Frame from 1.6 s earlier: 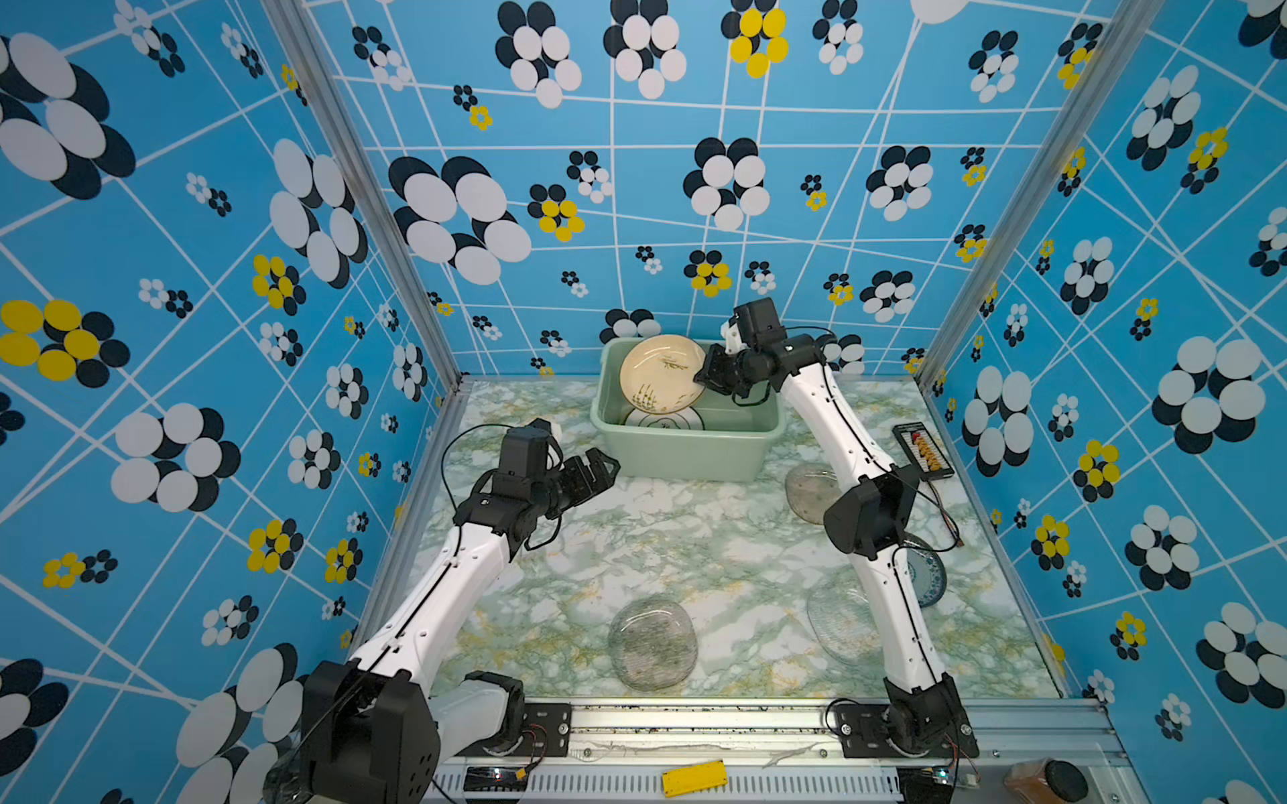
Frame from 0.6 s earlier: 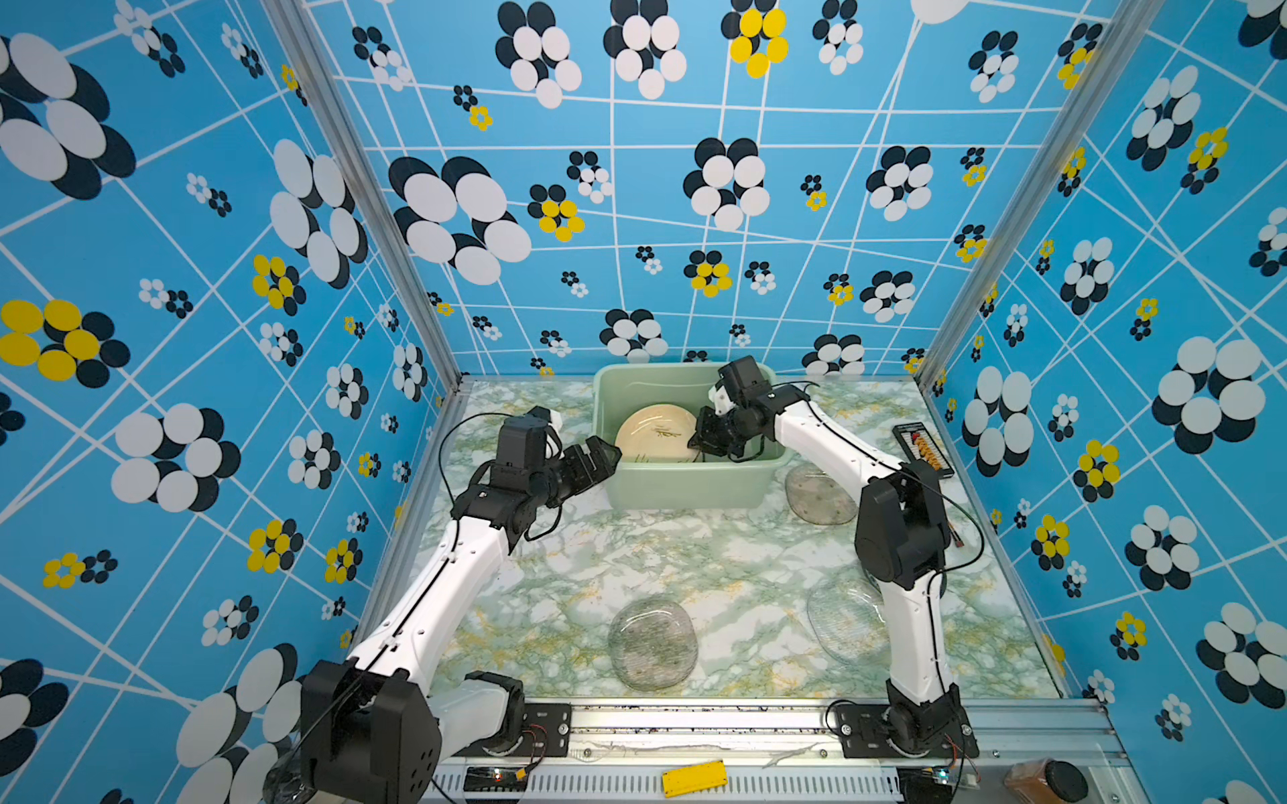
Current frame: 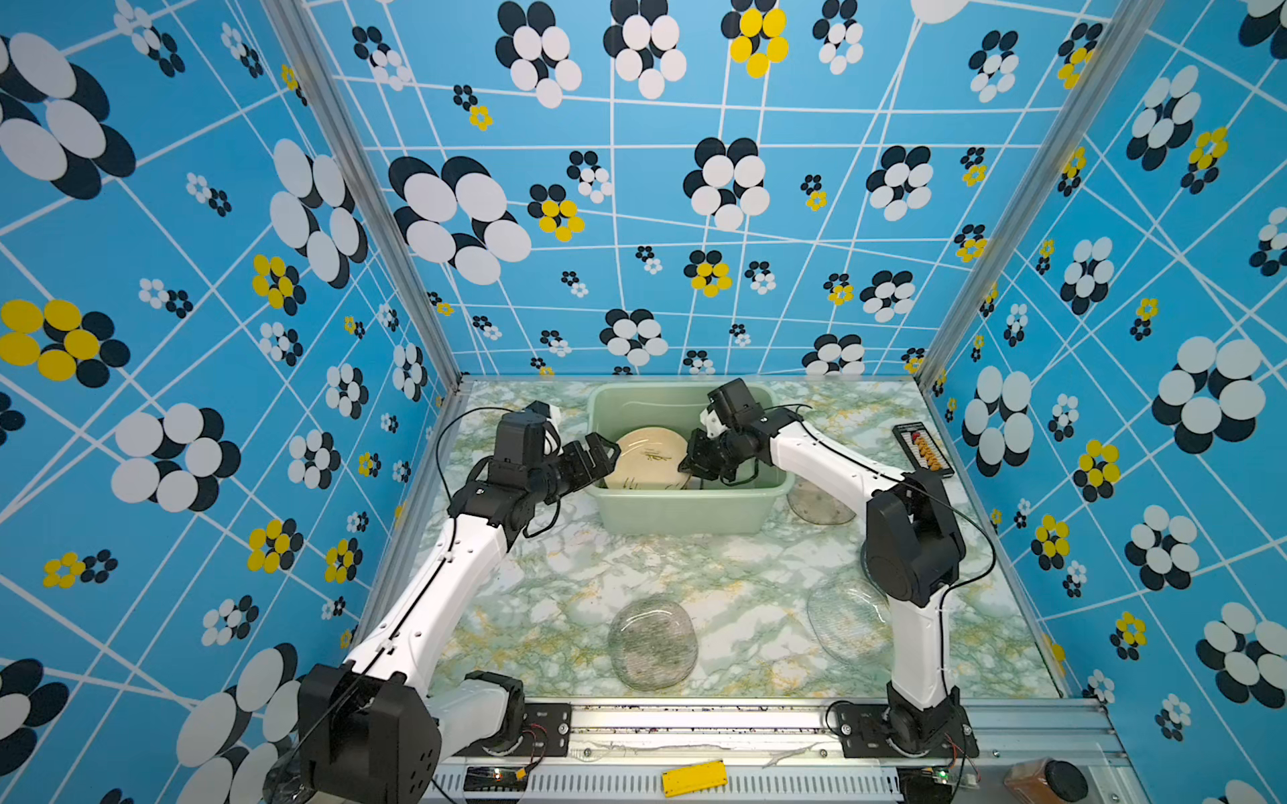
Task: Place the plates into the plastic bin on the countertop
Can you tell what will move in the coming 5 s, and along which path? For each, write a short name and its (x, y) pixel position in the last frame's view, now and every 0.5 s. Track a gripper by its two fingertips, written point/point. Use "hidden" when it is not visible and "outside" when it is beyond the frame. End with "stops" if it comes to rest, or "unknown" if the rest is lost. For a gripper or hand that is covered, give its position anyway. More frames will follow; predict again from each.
robot's left gripper: (579, 470)/(618, 449) (579, 470)/(618, 449) (579, 470)/(618, 449) (579, 470)/(618, 449) (578, 467)/(618, 446) (576, 466)/(616, 445) (570, 448)/(614, 433) (684, 421)/(734, 447) (794, 479)/(845, 514) (849, 513)/(903, 522) (866, 546)/(922, 550)
robot's right gripper: (679, 467)/(683, 469) (677, 462)/(681, 464) (679, 468)/(683, 470) (673, 459)/(683, 465) (669, 458)/(690, 469) (666, 451)/(703, 466) (691, 402)/(736, 415) (843, 445)/(884, 474) (911, 525)/(947, 576) (923, 565)/(957, 620) (924, 571)/(953, 626)

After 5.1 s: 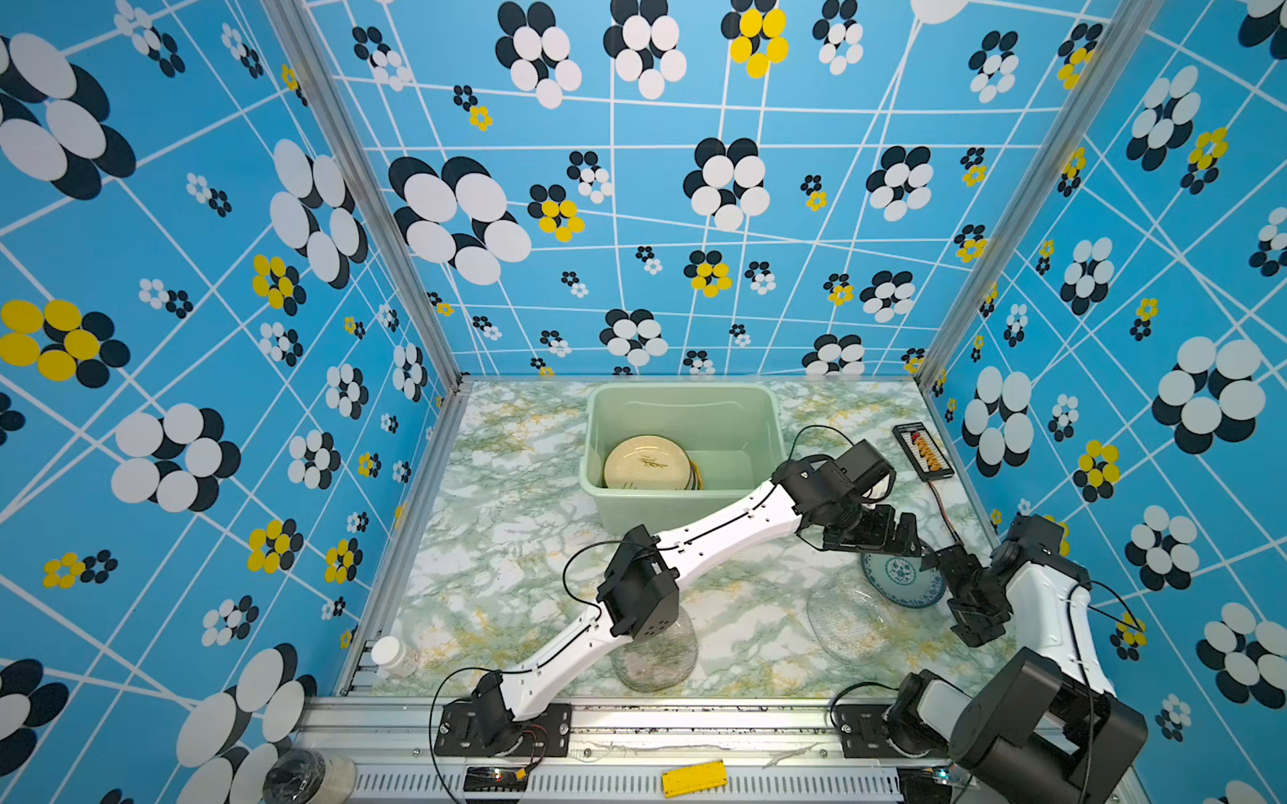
blue patterned plate: (903, 569) (903, 569) (901, 568) (899, 567) (899, 566) (886, 558) (864, 546) (860, 544) (859, 536) (853, 528) (871, 516)
brown-tinted glass plate: (823, 494) (823, 494) (823, 494) (823, 494) (823, 494) (821, 494) (817, 490) (812, 484) (807, 481) stops
robot's left gripper: (866, 548)/(921, 552) (858, 539)/(914, 544) (847, 528)/(901, 533) (843, 528)/(896, 533) (847, 527)/(900, 532) (838, 532)/(891, 531) (829, 537)/(880, 534) (821, 542)/(872, 540) stops
robot's right gripper: (924, 571)/(953, 626) (920, 566)/(951, 618) (909, 536)/(946, 577) (941, 546)/(983, 590) (932, 556)/(969, 601) (888, 537)/(922, 573) (866, 531)/(896, 559) (865, 530)/(894, 556) (862, 526)/(881, 546) (869, 531)/(874, 536) (882, 531)/(885, 534)

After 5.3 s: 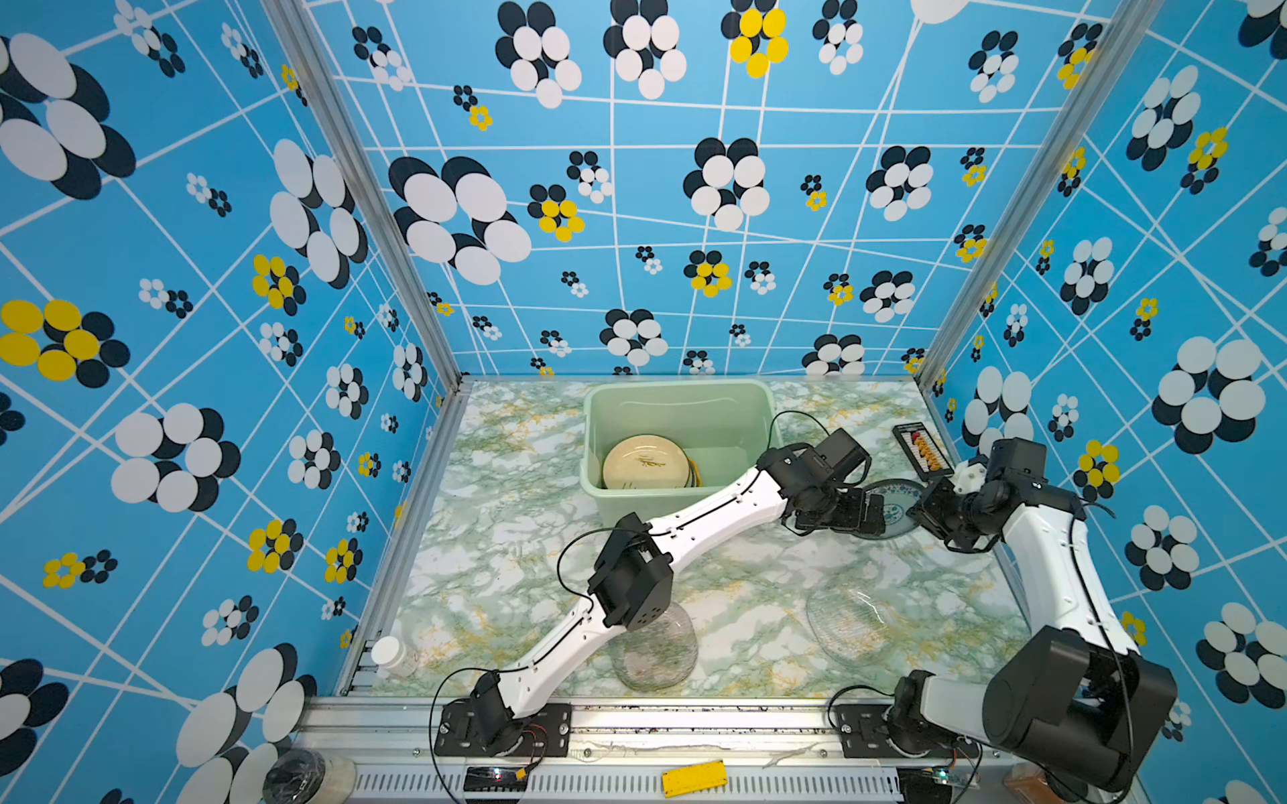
blue patterned plate: (889, 509) (899, 463) (829, 426) (714, 407) (656, 444) (657, 463) (651, 468) stops
robot's left gripper: (832, 525)/(885, 529) (822, 433)/(881, 444) (643, 408)/(694, 407) (572, 448)/(621, 437) stops
robot's right gripper: (908, 513)/(912, 516) (937, 468)/(940, 472) (855, 429)/(858, 432) (734, 401)/(737, 403) (673, 436)/(677, 437) (672, 459)/(675, 460) (665, 462)/(669, 463) (666, 469)/(674, 472) (657, 470)/(683, 478) (649, 454)/(692, 461) (656, 450)/(702, 449)

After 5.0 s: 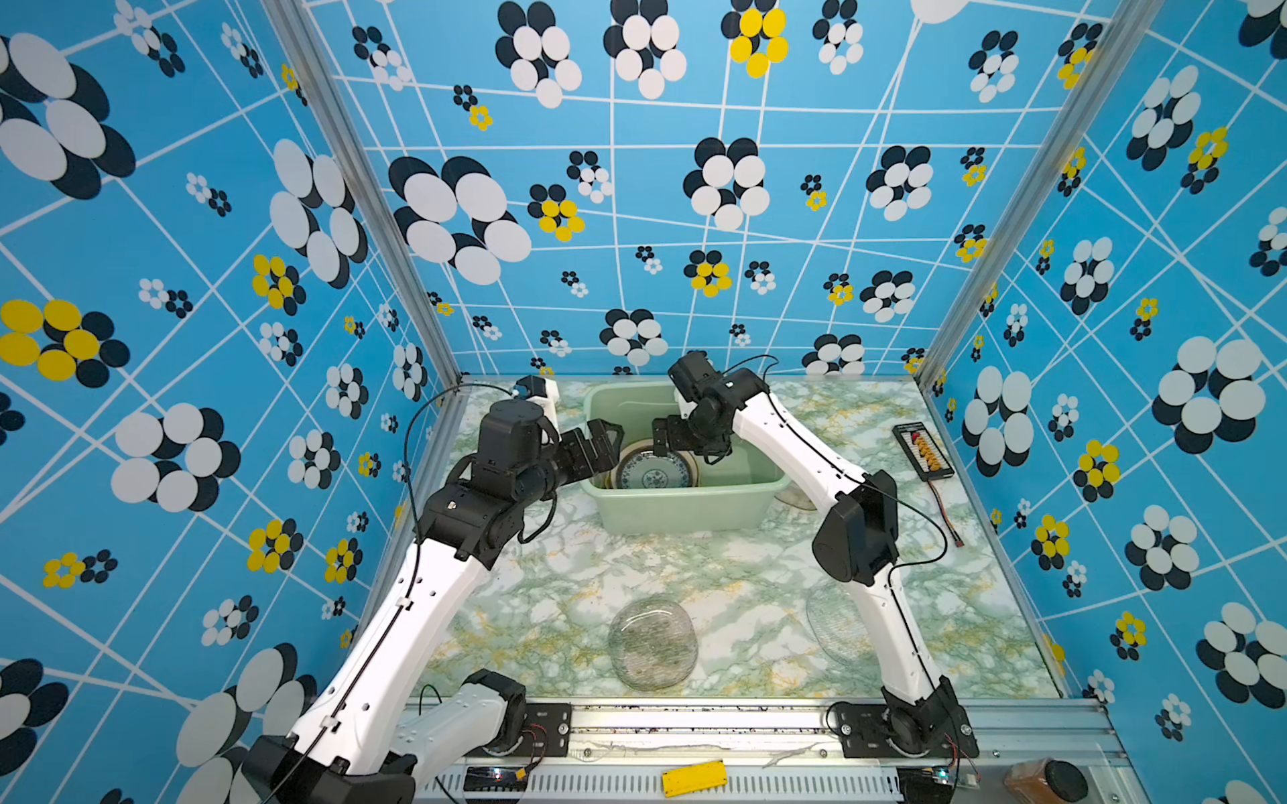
brown-tinted glass plate: (802, 478) (802, 478) (802, 478) (802, 478) (802, 478) (797, 478) (804, 468) (844, 438) (768, 434) (684, 432) (657, 453)
robot's left gripper: (574, 446)/(621, 430) (633, 431)/(686, 442) (708, 475)/(759, 509) (745, 493)/(794, 531) (762, 492)/(810, 529) (770, 491)/(816, 529) (768, 487)/(815, 524) (696, 428)/(748, 453) (625, 440)/(669, 425) (585, 487)/(621, 451) (580, 488)/(619, 454)
robot's right gripper: (656, 451)/(701, 451) (729, 388)/(773, 399) (846, 446)/(876, 477) (845, 472)/(861, 495) (826, 476)/(839, 495) (804, 475)/(811, 483) (814, 475)/(816, 477) (869, 447)/(872, 448) (822, 412)/(825, 414) (707, 431)/(710, 432) (680, 449)/(683, 450)

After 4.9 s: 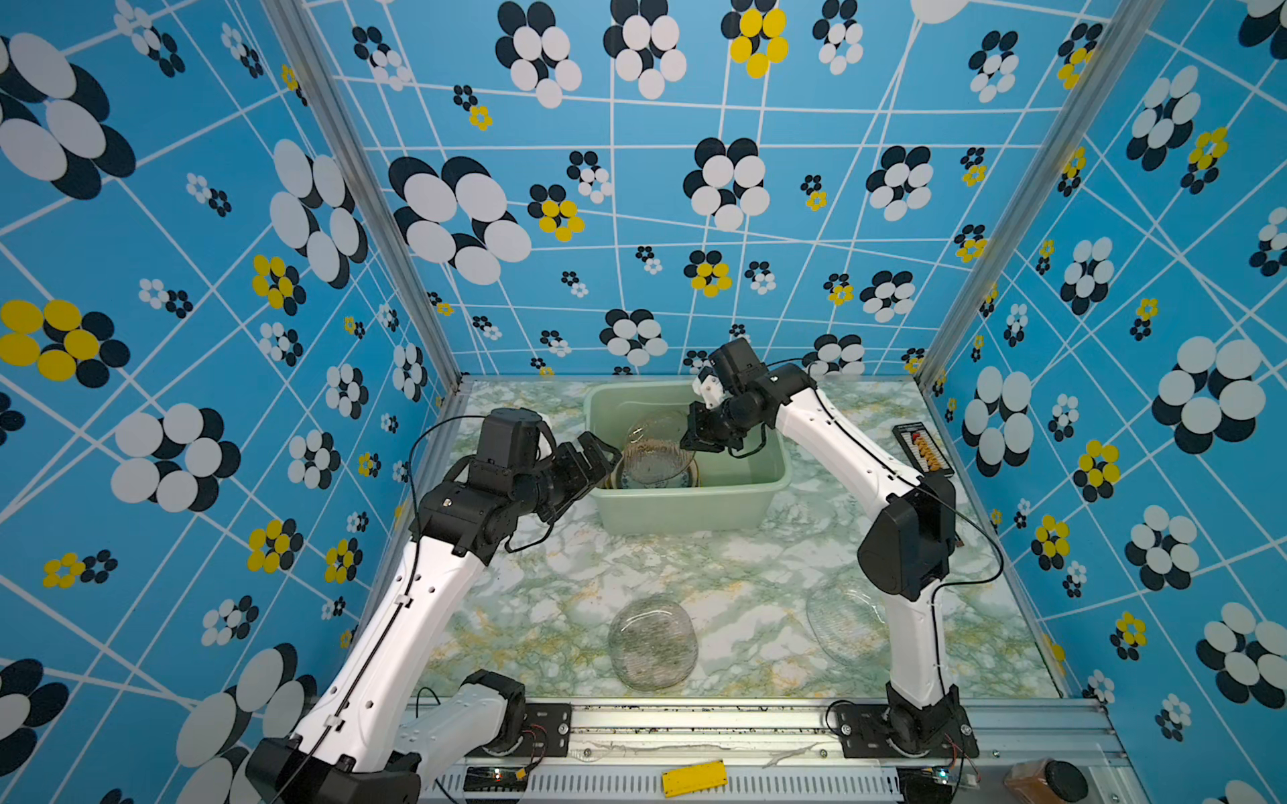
robot's left gripper: (581, 488)/(619, 454) (581, 489)/(621, 456) (581, 487)/(622, 454) (581, 487)/(622, 454) (582, 487)/(622, 454) (580, 491)/(620, 458) (571, 474)/(613, 444) (639, 497)/(689, 484) (735, 590)/(789, 566) (747, 633)/(791, 598) (790, 660)/(827, 630)
robot's right gripper: (682, 445)/(685, 446) (672, 458)/(674, 459) (669, 462)/(674, 464) (662, 467)/(679, 472) (653, 468)/(685, 474) (650, 465)/(693, 460) (658, 430)/(704, 421) (763, 384)/(817, 393) (866, 432)/(910, 468) (899, 497)/(950, 541) (901, 502)/(951, 548)

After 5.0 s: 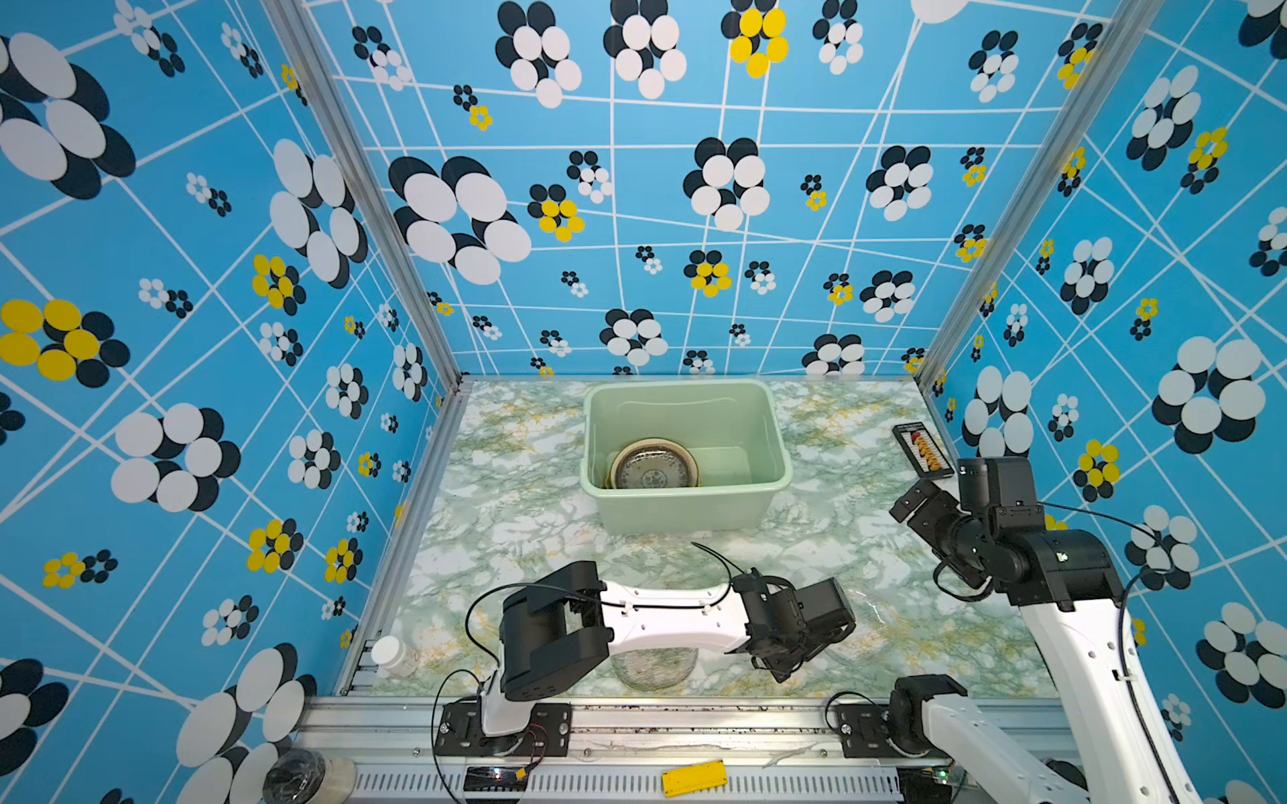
robot's left gripper: (792, 660)/(828, 631) (818, 655)/(843, 637) (818, 650)/(835, 638) (821, 647)/(826, 643) (785, 639)/(787, 638) (764, 620)/(791, 609) (799, 648)/(824, 634) (805, 640)/(819, 630) (792, 643)/(810, 630) (791, 633)/(802, 625) (796, 626)/(798, 625)
robot's right gripper: (900, 502)/(950, 547) (896, 499)/(945, 544) (895, 499)/(944, 544) (896, 499)/(943, 544) (897, 497)/(944, 542) (873, 523)/(922, 562) (872, 517)/(920, 556) (872, 511)/(919, 552) stops

